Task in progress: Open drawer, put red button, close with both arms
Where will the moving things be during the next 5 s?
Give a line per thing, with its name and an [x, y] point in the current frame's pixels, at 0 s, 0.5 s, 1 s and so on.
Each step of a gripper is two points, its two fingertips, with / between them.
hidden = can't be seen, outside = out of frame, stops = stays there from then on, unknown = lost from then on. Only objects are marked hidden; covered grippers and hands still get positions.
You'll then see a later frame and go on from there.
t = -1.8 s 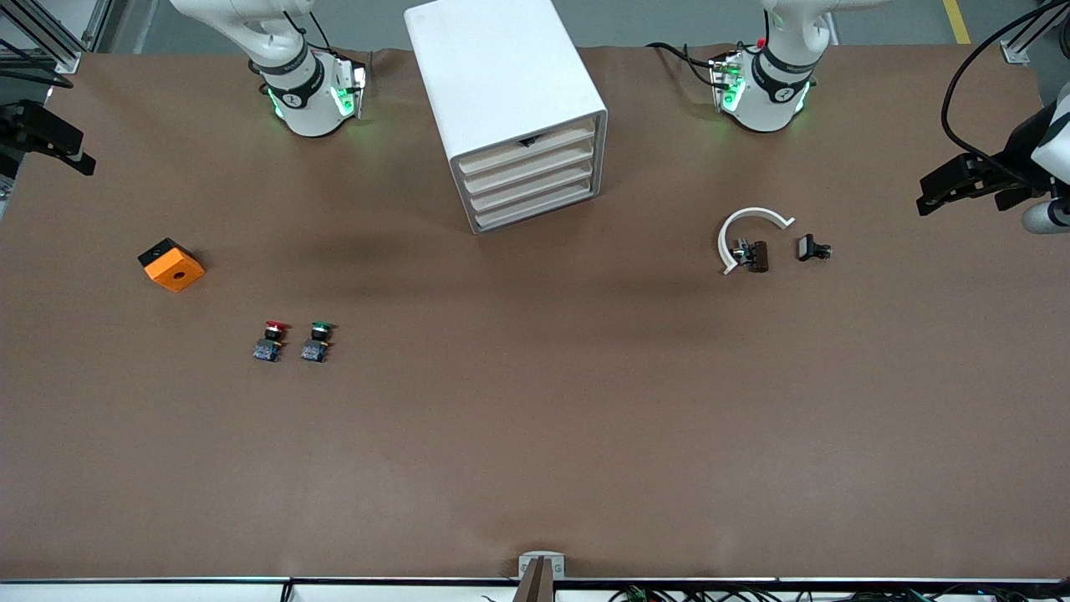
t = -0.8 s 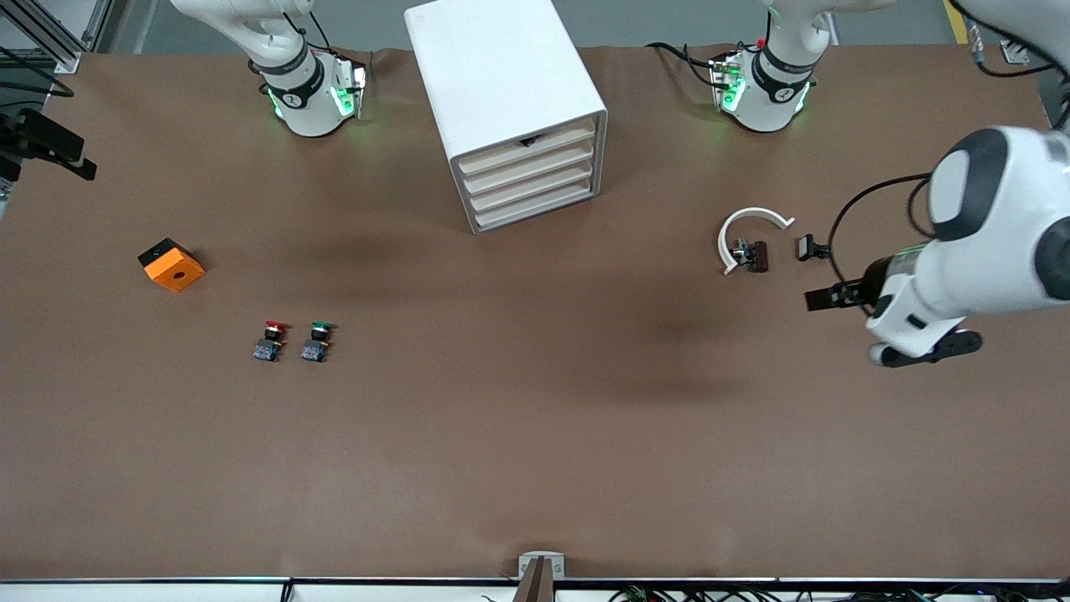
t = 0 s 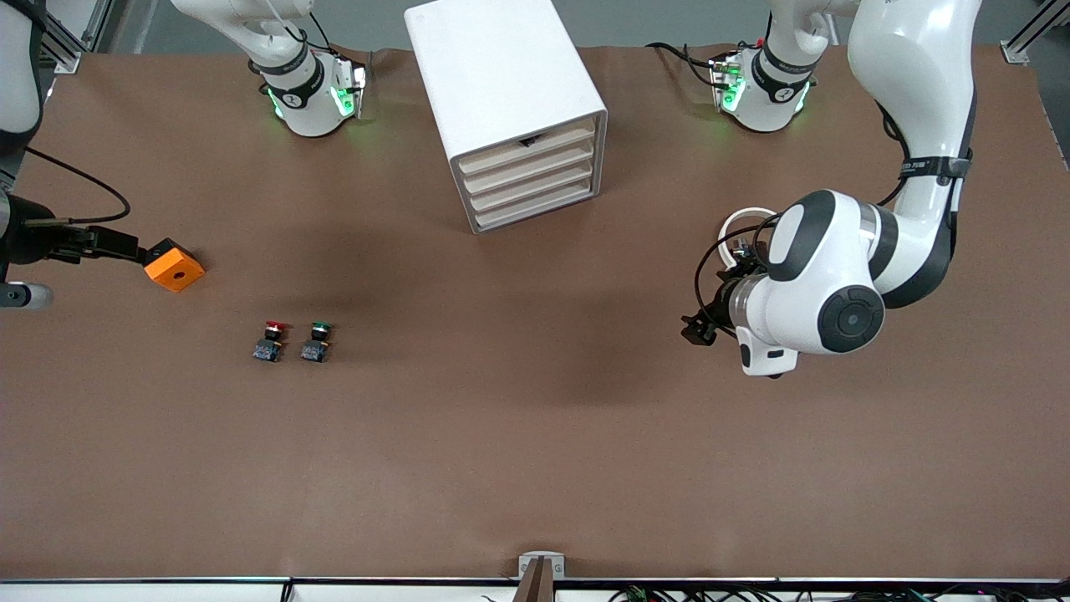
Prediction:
red push button: [269, 341] [269, 341] [269, 341] [269, 341] [269, 341] [269, 341] [269, 341] [265, 337] [261, 325] [286, 319] [311, 313]
robot's left gripper: [686, 319]/[718, 278] [646, 297]/[664, 251] [617, 264]/[622, 224] [595, 237]/[595, 209] [574, 209]/[573, 184] [562, 181]/[562, 173] [568, 170]/[568, 162] [567, 166]/[567, 158] [571, 176]/[570, 167] [566, 172]/[566, 162] [561, 165]/[560, 155]
robot's right gripper: [81, 256]/[142, 256] [70, 272]/[125, 276] [124, 306]/[170, 315] [191, 332]/[237, 339] [231, 338]/[270, 349] [248, 344]/[286, 354] [251, 345]/[283, 354] [262, 347]/[279, 353] [243, 324]/[261, 333] [298, 312]/[314, 325] [307, 311]/[323, 325]

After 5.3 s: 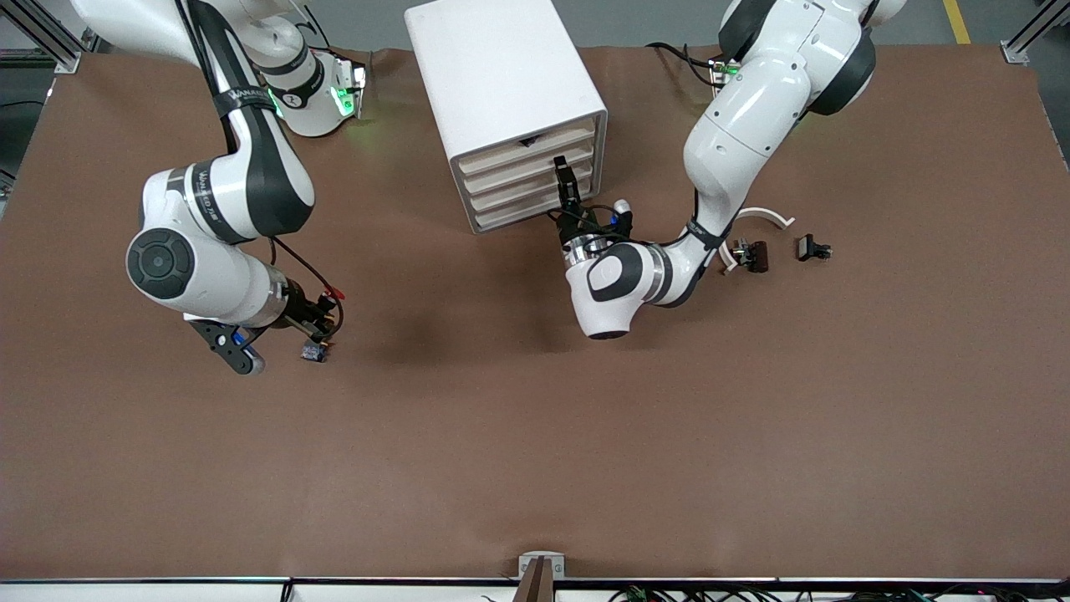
red push button: [324, 309] [334, 307] [350, 304] [370, 299] [418, 278] [489, 237] [539, 205] [564, 199] stops
white cabinet drawer: [512, 110] [512, 110] [515, 119] [525, 146] [537, 178] [542, 189] stops
robot's left gripper: [558, 163]/[557, 155] [554, 156]/[554, 152] [555, 159]/[554, 154] [567, 181]/[566, 177] [580, 211]/[580, 207] [586, 221]/[586, 217] [587, 224]/[587, 216] [590, 236]/[589, 211] [596, 243]/[598, 216] [609, 249]/[618, 215] [627, 279]/[647, 239]
robot's right gripper: [312, 309]/[328, 324] [318, 309]/[333, 324] [336, 304]/[351, 320] [351, 301]/[365, 317] [402, 282]/[414, 300] [478, 236]/[490, 254] [528, 207]/[541, 223] [547, 205]/[561, 219] [555, 196]/[570, 210] [551, 190]/[576, 211] [539, 192]/[578, 218]

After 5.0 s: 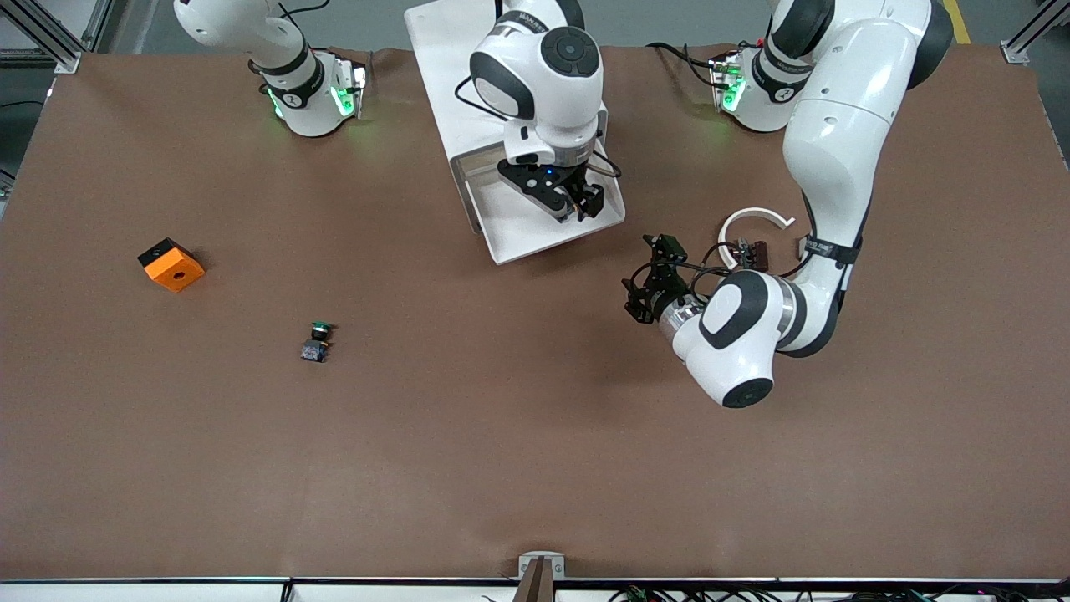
white cabinet drawer: [542, 189] [542, 189] [542, 189] [542, 189] [542, 189] [541, 188] [540, 185] [532, 164] [525, 146] [519, 129] [514, 116]
robot's left gripper: [626, 277]/[646, 237] [623, 306]/[649, 266] [605, 324]/[637, 289] [582, 340]/[620, 311] [551, 334]/[593, 311] [536, 316]/[578, 297] [521, 299]/[564, 282] [515, 270]/[558, 254] [515, 246]/[557, 231] [505, 225]/[547, 210] [495, 205]/[537, 190]
robot's right gripper: [541, 191]/[579, 217] [468, 261]/[514, 284] [327, 306]/[380, 321] [158, 267]/[218, 278] [87, 249]/[149, 257] [84, 243]/[146, 250] [63, 227]/[129, 234] [55, 210]/[122, 216] [39, 196]/[108, 205] [33, 185]/[100, 196] [34, 183]/[99, 195]

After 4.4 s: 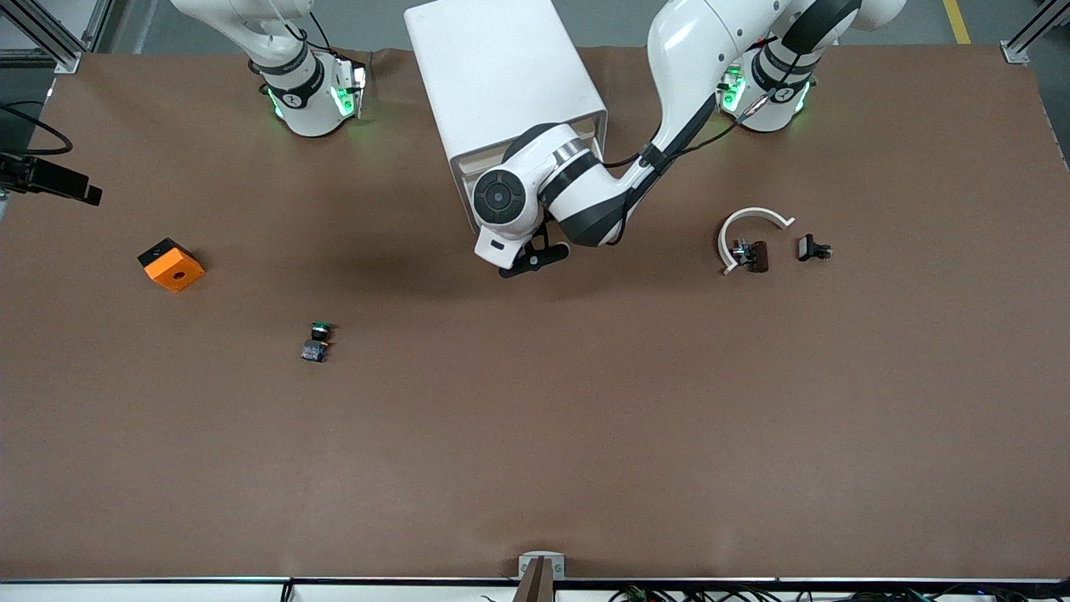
white cabinet drawer: [520, 132] [515, 117] stops
robot's left gripper: [506, 230]/[548, 215] [498, 209]/[539, 194] [492, 195]/[533, 180] [491, 194]/[532, 179] [514, 236]/[554, 216] [587, 300]/[630, 275] [722, 295]/[773, 278] [795, 275]/[851, 270] [866, 258]/[921, 259] [881, 239]/[942, 241] [899, 232]/[966, 233]
robot's right gripper: [31, 186]/[99, 197] [33, 186]/[98, 198] [38, 178]/[103, 189] [40, 177]/[105, 187] [42, 176]/[105, 186] [45, 175]/[108, 184] [36, 176]/[103, 181] [35, 177]/[107, 177] [34, 174]/[105, 174] [30, 170]/[98, 172] [29, 169]/[97, 171]

